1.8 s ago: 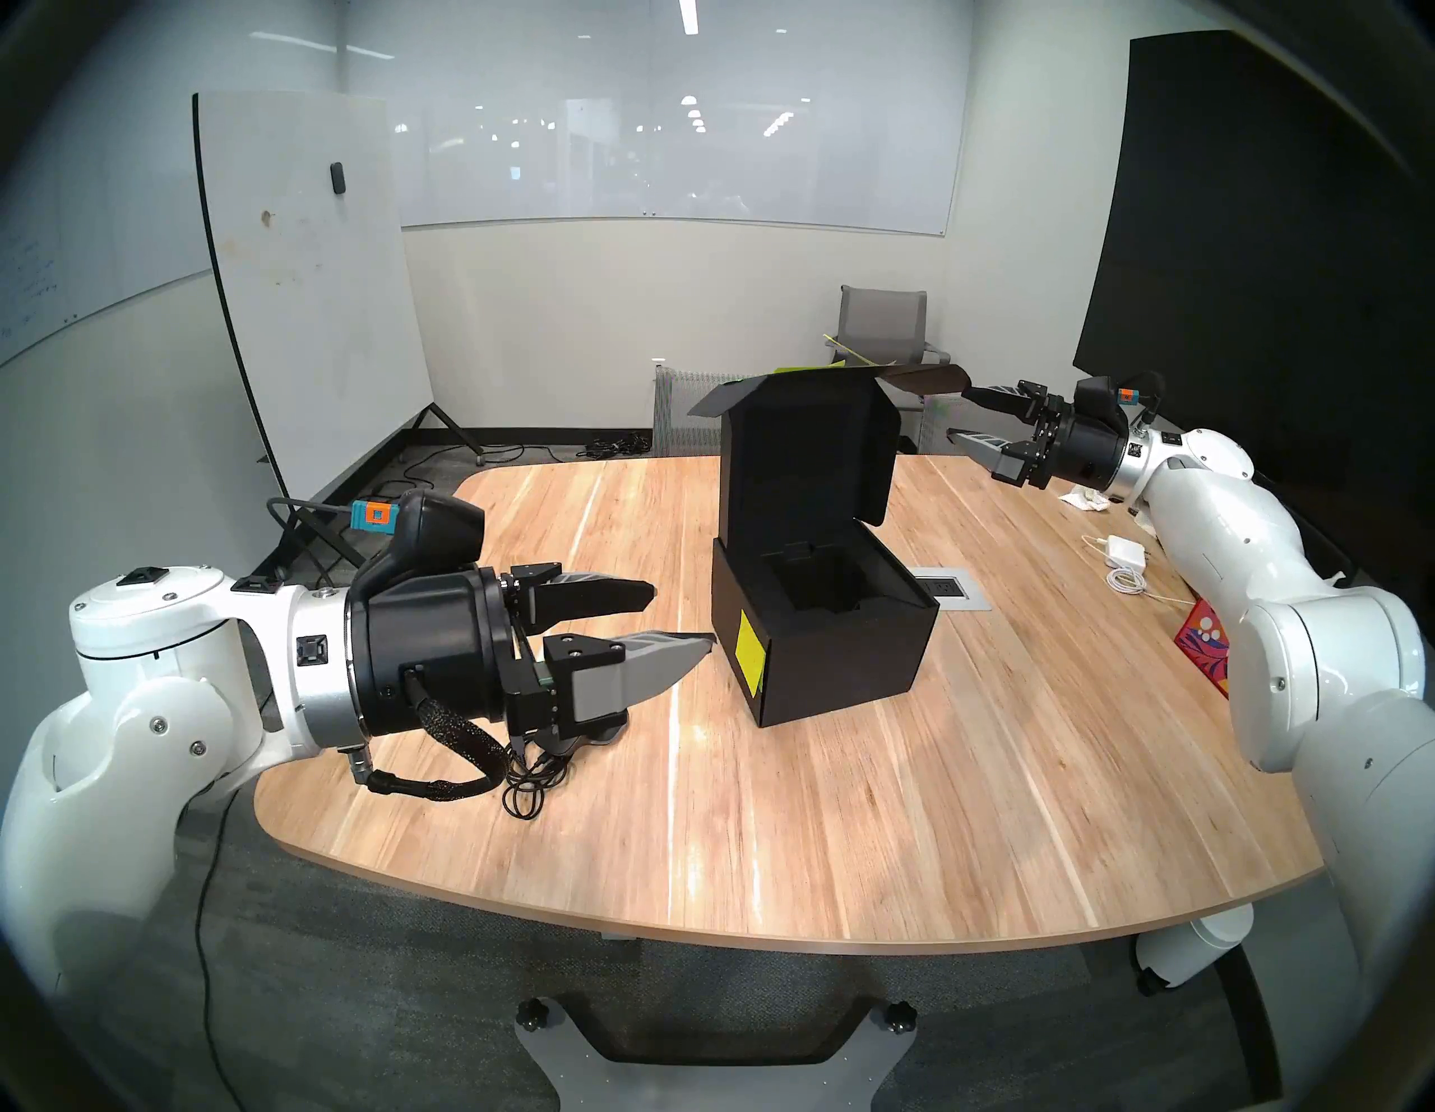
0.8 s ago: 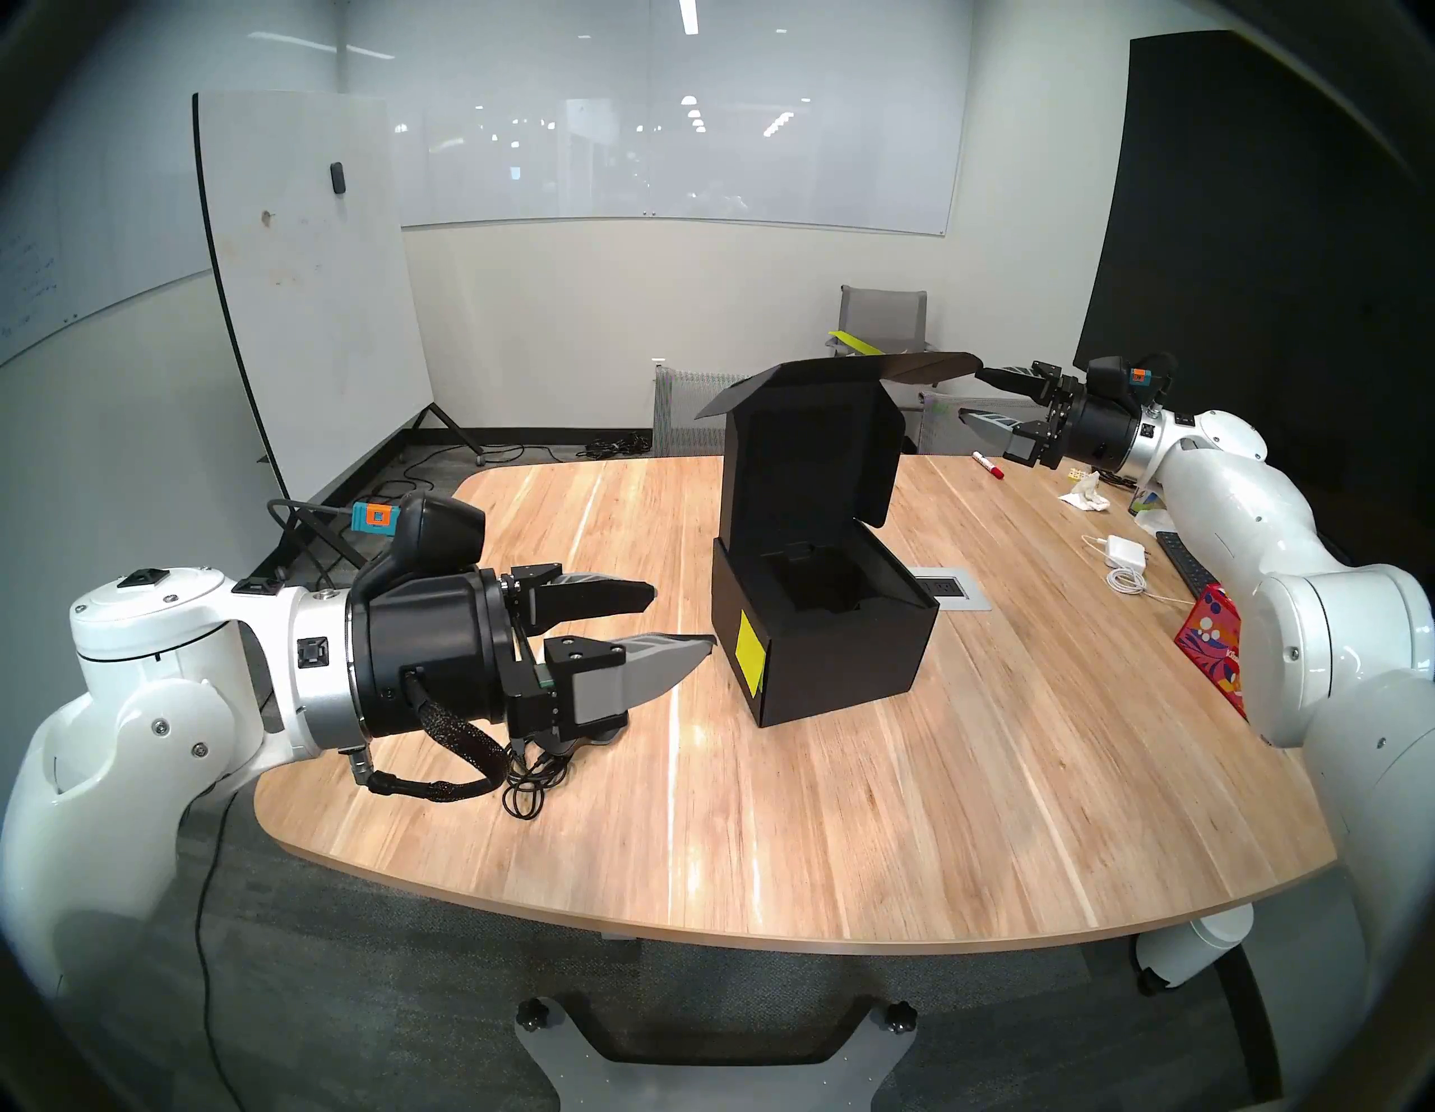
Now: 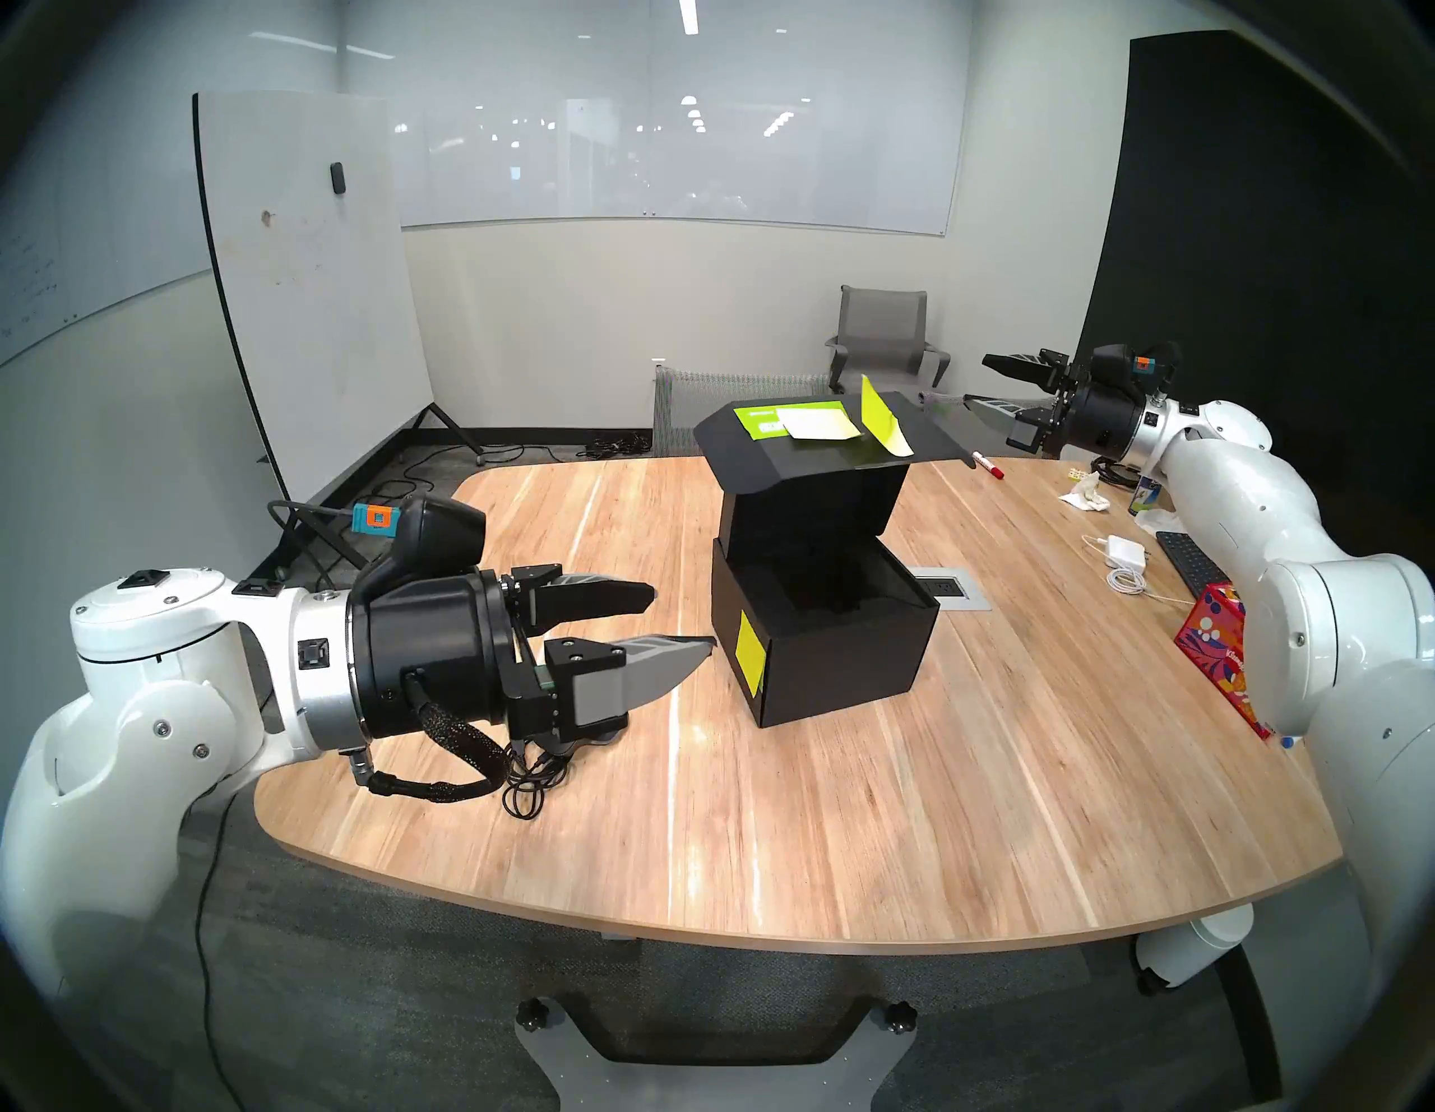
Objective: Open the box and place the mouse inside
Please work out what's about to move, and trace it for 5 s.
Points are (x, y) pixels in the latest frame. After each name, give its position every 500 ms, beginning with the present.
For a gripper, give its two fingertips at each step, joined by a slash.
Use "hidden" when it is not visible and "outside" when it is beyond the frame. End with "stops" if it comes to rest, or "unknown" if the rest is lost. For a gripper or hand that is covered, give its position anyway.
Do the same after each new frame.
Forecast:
robot's right gripper: (985, 362)/(966, 399) (981, 357)/(961, 394) (995, 373)/(977, 413) (1010, 376)/(988, 417) (950, 375)/(927, 421) (941, 375)/(917, 427) (945, 372)/(923, 431) (931, 394)/(916, 460) (924, 428)/(918, 504) (933, 482)/(936, 562) (939, 519)/(943, 591)

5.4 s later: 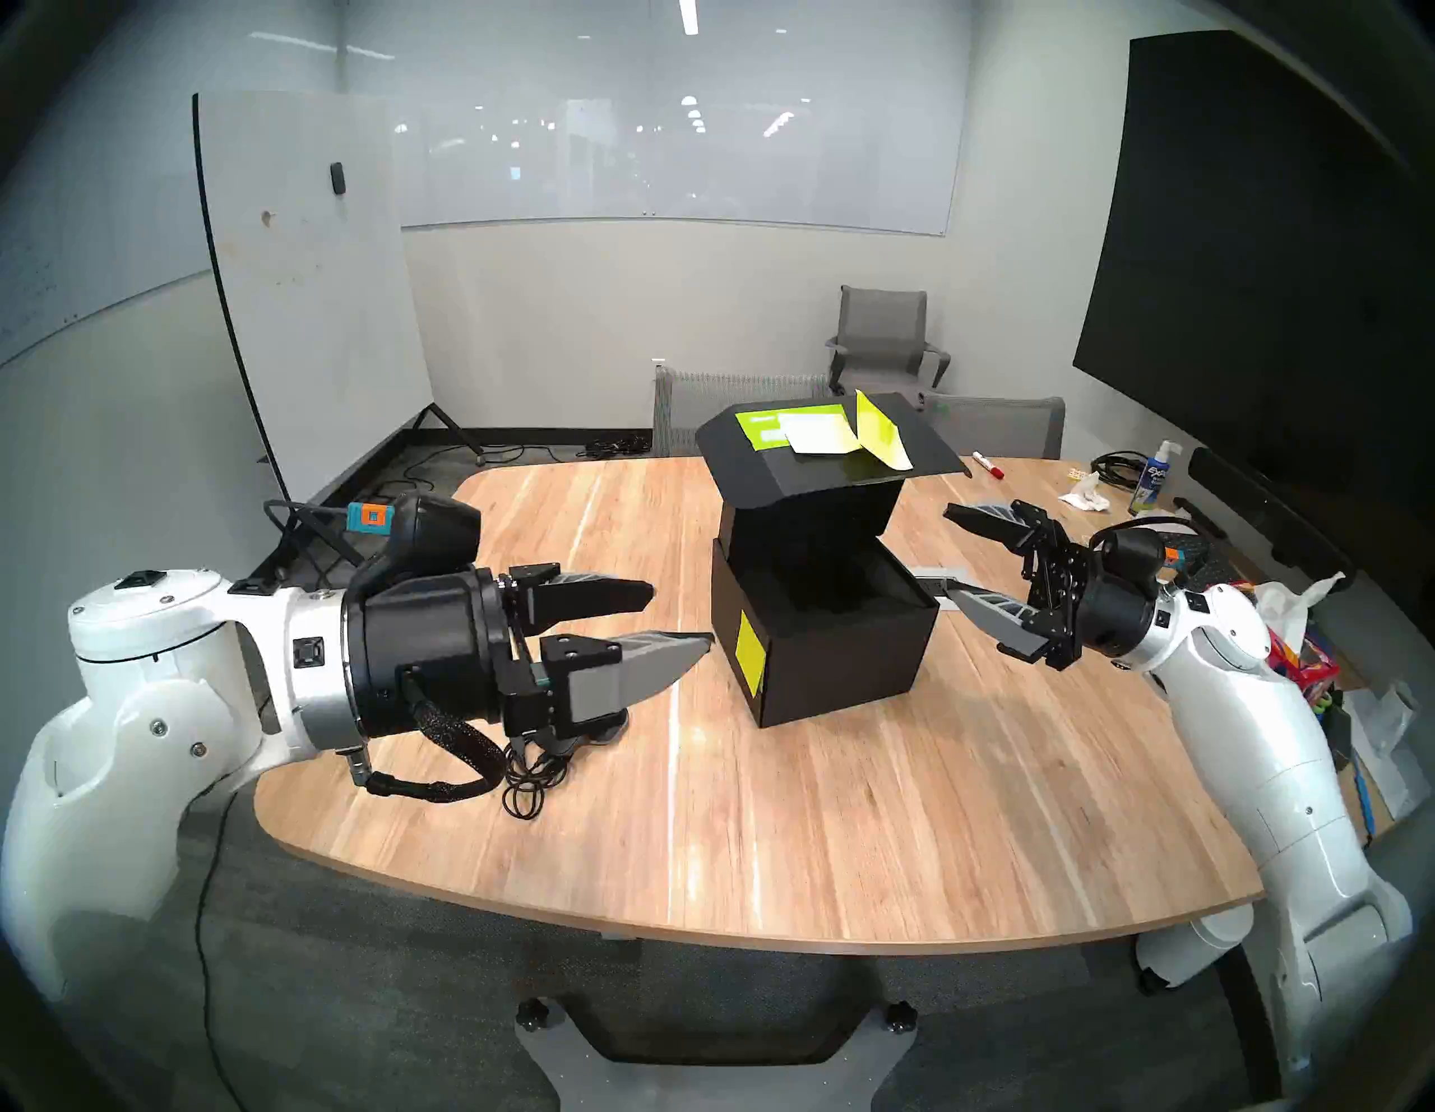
robot's right gripper: (946, 514)/(945, 584) (933, 531)/(927, 595) (951, 546)/(938, 594) (964, 532)/(950, 570) (933, 544)/(922, 577) (915, 543)/(907, 574) (903, 558)/(899, 589) (896, 570)/(895, 602) (893, 593)/(893, 627) (892, 603)/(892, 638) (882, 611)/(883, 646)

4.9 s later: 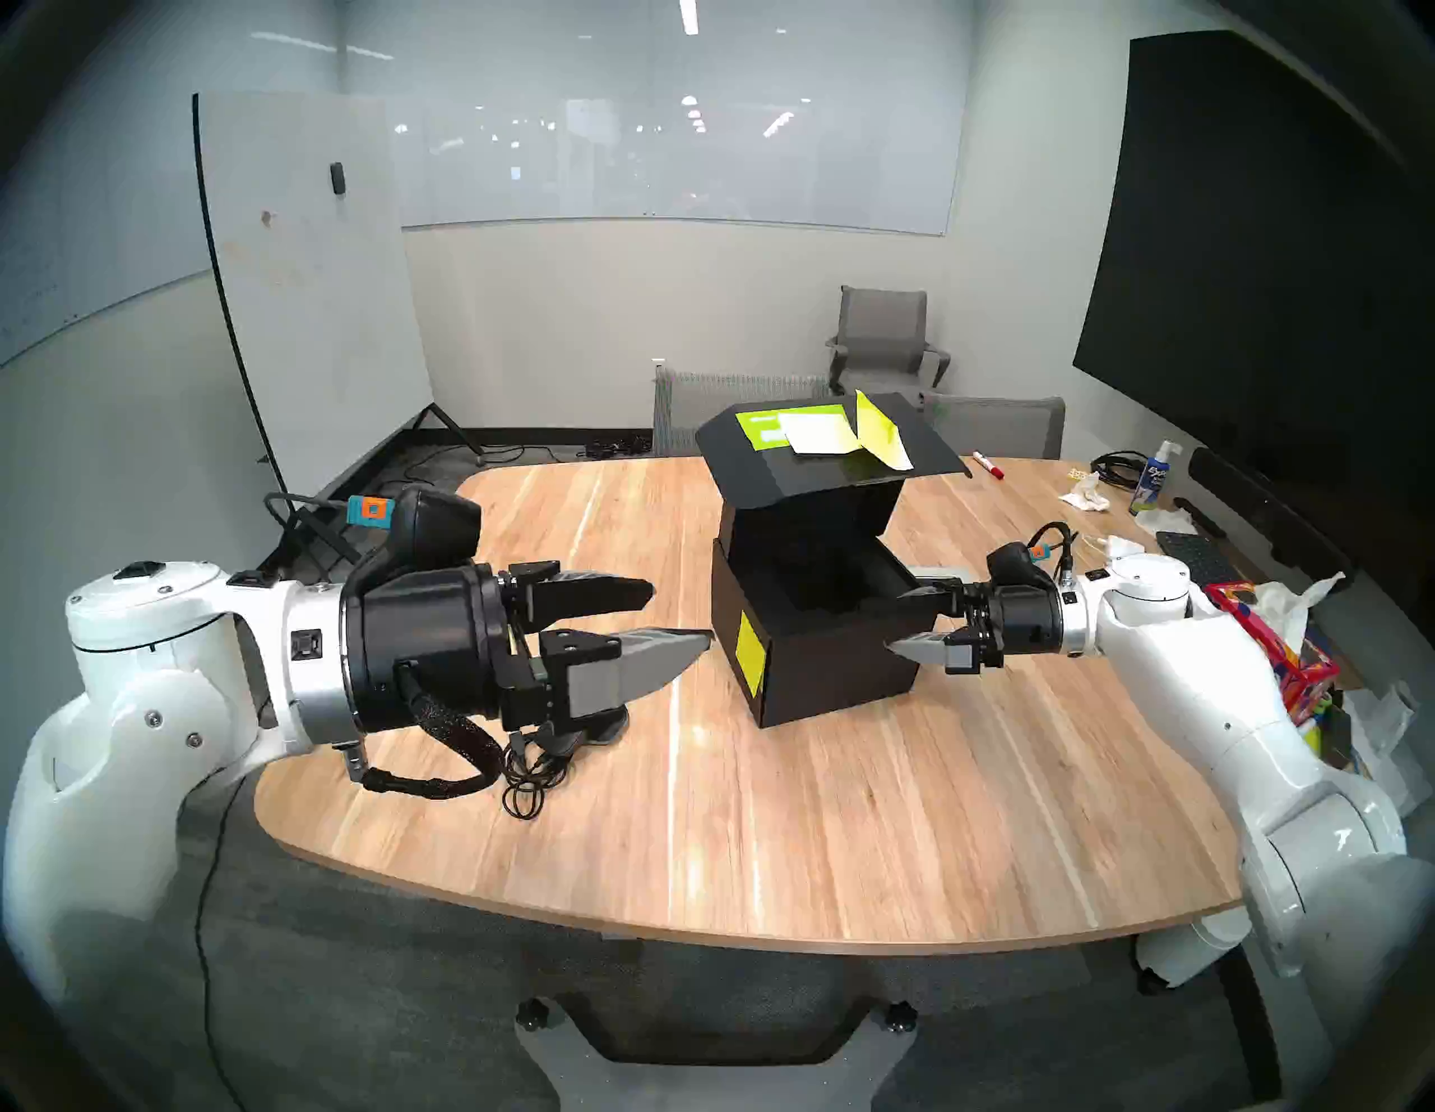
robot's right gripper: (885, 608)/(886, 643) (878, 618)/(880, 652) (877, 617)/(880, 650) (872, 625)/(874, 648) (882, 589)/(884, 625) (888, 590)/(889, 624) (884, 598)/(884, 631) (877, 596)/(877, 627) (858, 597)/(857, 627) (841, 598)/(841, 627) (830, 598)/(830, 622)

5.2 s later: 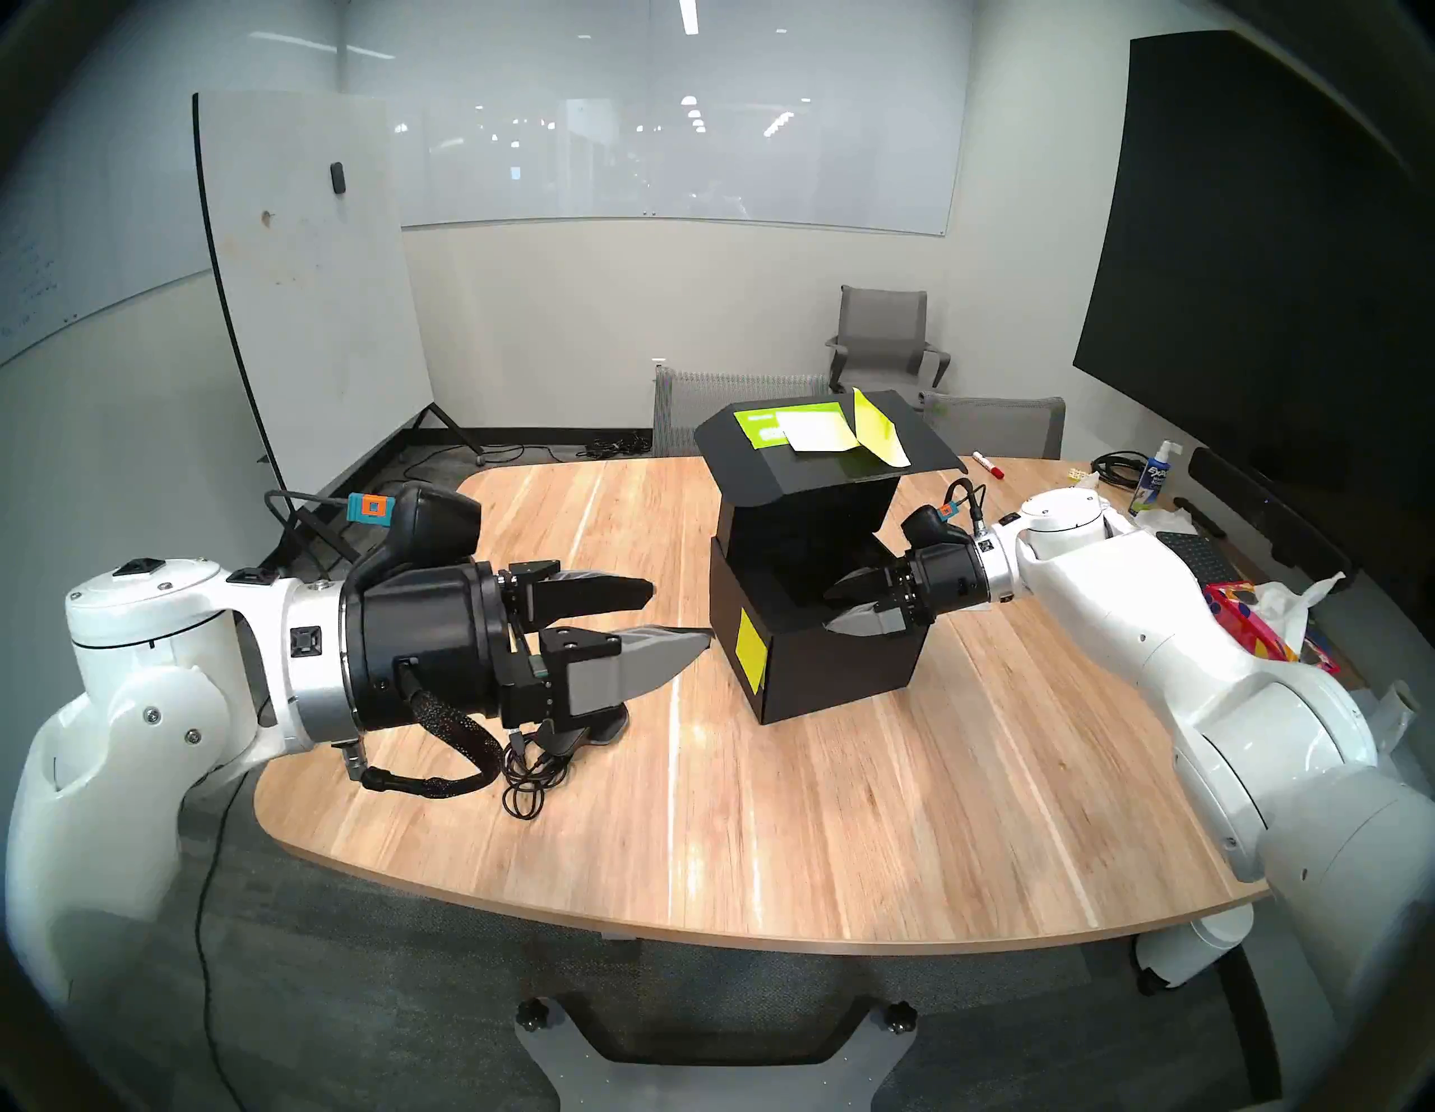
black cardboard box with hinged lid: (818, 554) (818, 554) (818, 554) (818, 554) (818, 554) (818, 554) (818, 556) (816, 558) (814, 560) (801, 562) (789, 565)
robot's right gripper: (826, 597)/(826, 626) (833, 594)/(834, 624) (839, 591)/(841, 624) (840, 590)/(842, 624) (841, 596)/(843, 630) (840, 608)/(843, 641) (831, 614)/(834, 646) (823, 628)/(824, 633) (805, 634)/(806, 636) (779, 628)/(779, 629) (762, 627)/(762, 628)

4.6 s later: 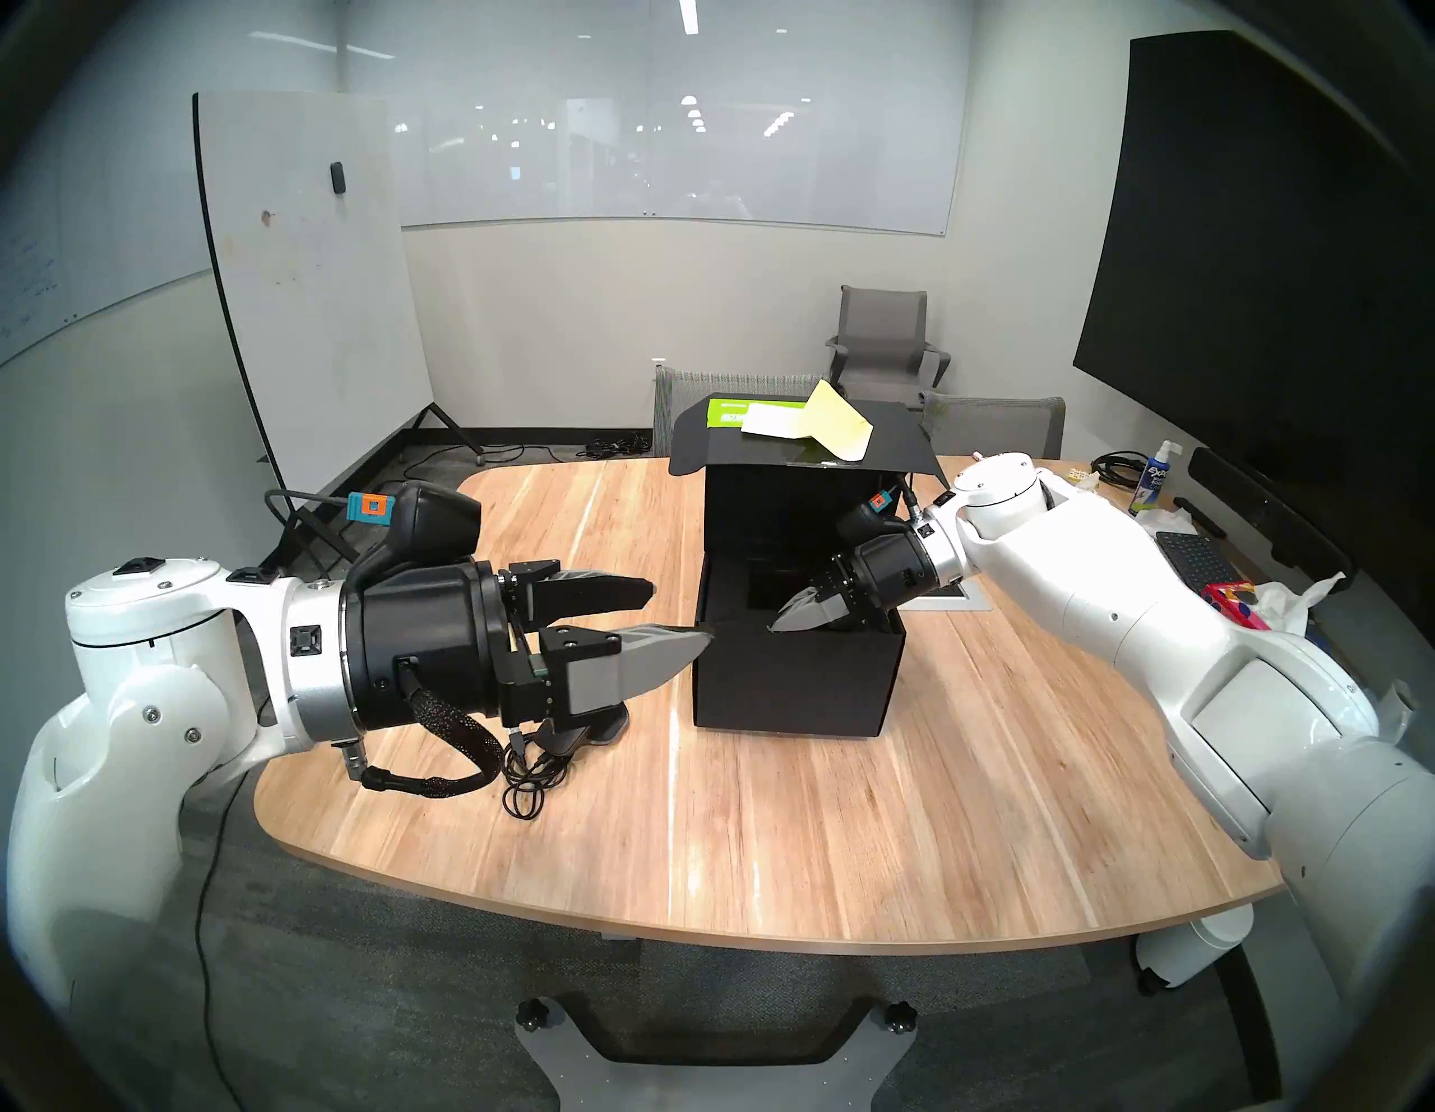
black cardboard box with hinged lid: (798, 563) (787, 565) (778, 569) (772, 574) (767, 574) (767, 572) (770, 566) (774, 560) (777, 554) (769, 597) (762, 628)
robot's right gripper: (774, 627)/(774, 628) (758, 629)/(759, 630) (742, 642)/(742, 643) (724, 646)/(724, 647) (707, 638)/(708, 645) (701, 618)/(705, 652) (702, 603)/(707, 638) (705, 601)/(711, 636) (725, 582)/(734, 617) (747, 573)/(758, 609) (756, 603)/(767, 642)

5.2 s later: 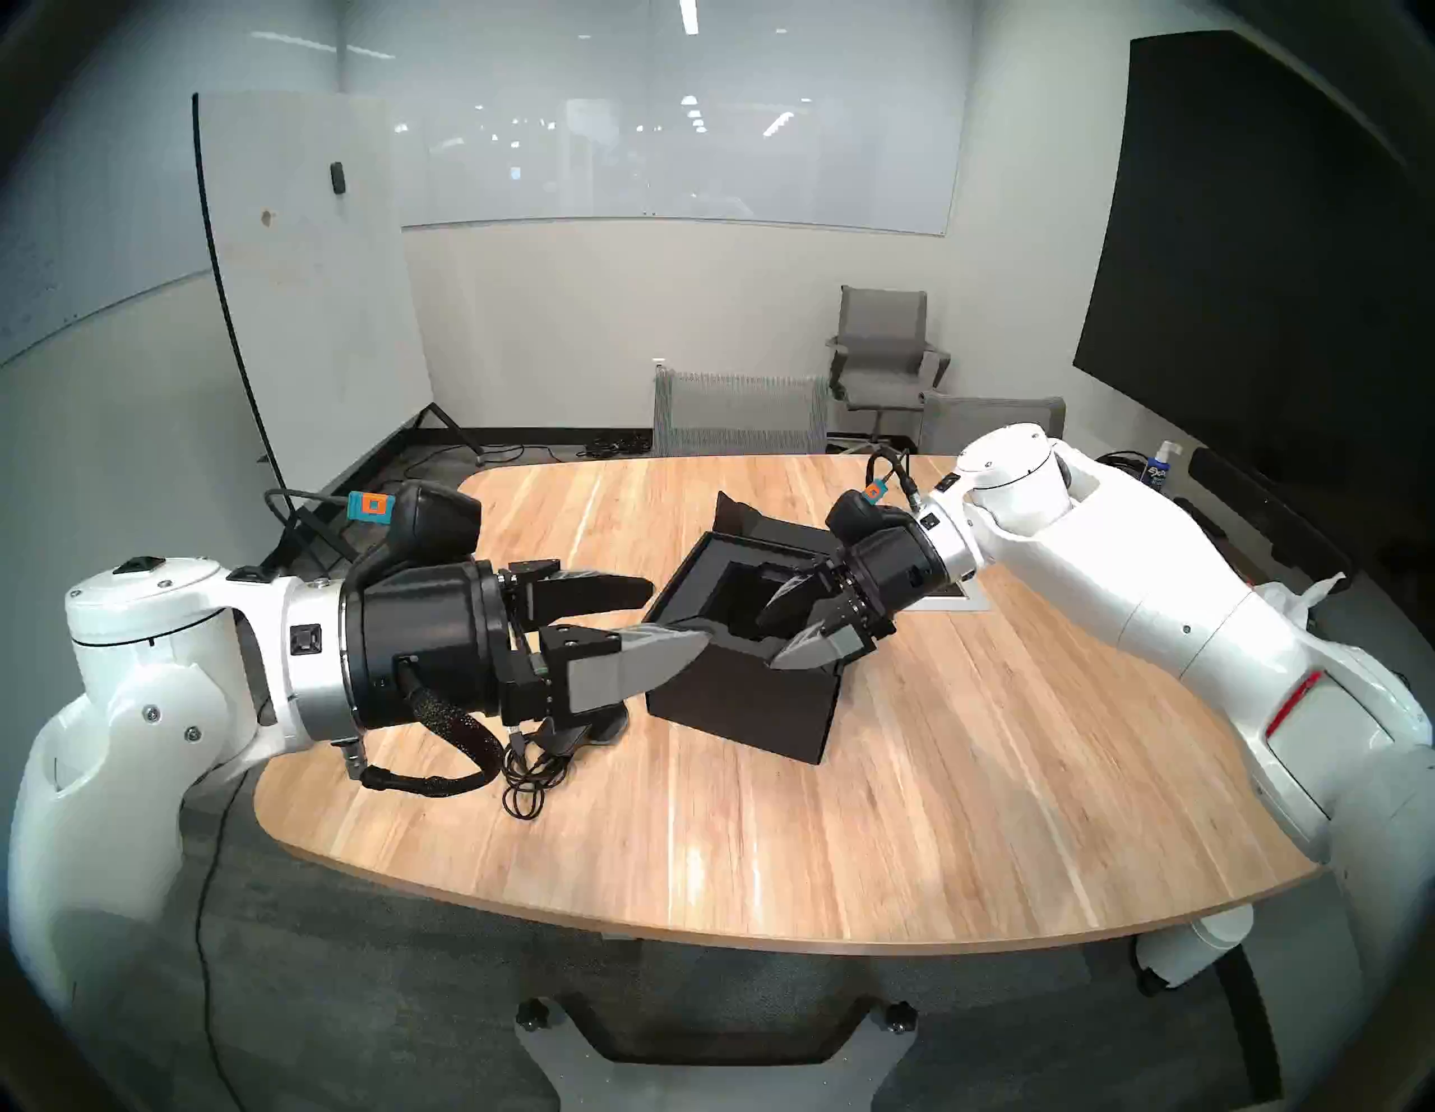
robot's right gripper: (759, 619)/(769, 658) (789, 654)/(796, 699) (826, 679)/(831, 730) (854, 720)/(858, 779) (919, 730)/(913, 788) (930, 699)/(919, 761) (910, 731)/(898, 802) (931, 741)/(908, 804) (931, 723)/(900, 783) (938, 710)/(902, 766) (938, 678)/(897, 734)

